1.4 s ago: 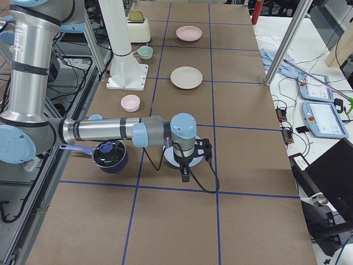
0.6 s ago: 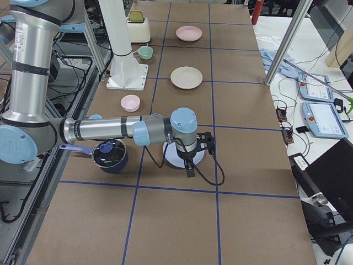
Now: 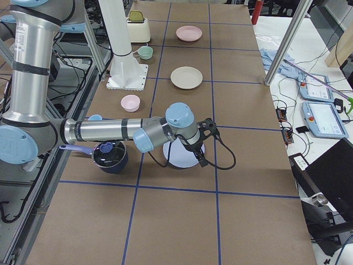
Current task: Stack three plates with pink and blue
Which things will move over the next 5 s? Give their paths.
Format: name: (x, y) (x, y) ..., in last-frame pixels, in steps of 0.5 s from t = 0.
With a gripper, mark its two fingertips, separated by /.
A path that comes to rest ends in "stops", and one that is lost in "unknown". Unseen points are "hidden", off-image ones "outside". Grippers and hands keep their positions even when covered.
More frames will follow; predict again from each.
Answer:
pink plate: (189, 34) (189, 34) (189, 34) (189, 34) (191, 33) (192, 32) (193, 36) (193, 54) (188, 70) (187, 76) (187, 77)
robot's left gripper: outside (209, 3)/(203, 7) (199, 19)/(196, 22) (195, 28)/(192, 31) (193, 31)/(193, 32) (193, 29)/(193, 29) (200, 28)/(200, 28) (197, 48)/(197, 48) (190, 63)/(189, 63) (189, 64)/(189, 66) (199, 46)/(195, 50)
robot's right gripper: (196, 147)/(204, 163) (197, 143)/(205, 160) (197, 140)/(204, 156) (197, 140)/(203, 157) (197, 141)/(203, 157) (196, 141)/(203, 157) (196, 141)/(202, 158) (196, 141)/(203, 157) (196, 140)/(203, 157) (197, 141)/(203, 157) (197, 137)/(200, 153)

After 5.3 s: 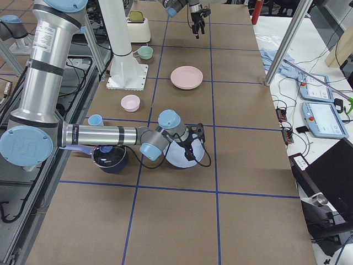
light blue plate: (184, 151) (183, 149) (182, 148) (183, 143) (195, 120) (192, 101) (189, 82) (187, 73) (187, 76) stops
robot's left gripper: (203, 36)/(198, 41) (204, 32)/(198, 37) (204, 32)/(198, 37) (203, 33)/(198, 37) (203, 33)/(198, 37) (203, 33)/(198, 37) (203, 33)/(198, 38) (203, 33)/(198, 38) (203, 33)/(198, 37) (204, 32)/(199, 36) (210, 15)/(204, 20)
robot's right gripper: (192, 143)/(194, 158) (186, 159)/(187, 174) (183, 164)/(184, 171) (185, 162)/(186, 164) (197, 134)/(197, 135) (196, 99)/(195, 100) (189, 84)/(189, 85) (186, 82)/(186, 82) (190, 79)/(189, 86) (200, 79)/(200, 90) (207, 95)/(211, 107)

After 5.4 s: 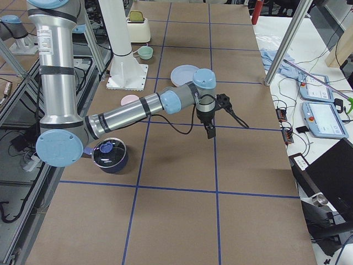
robot's left gripper: outside/(204, 5) outside/(200, 0) outside stops
robot's right gripper: (203, 124)/(210, 138) (182, 160)/(186, 178) (176, 166)/(178, 185) (175, 167)/(176, 187) (175, 168)/(176, 187) (175, 168)/(175, 188) (175, 169)/(175, 189) stops

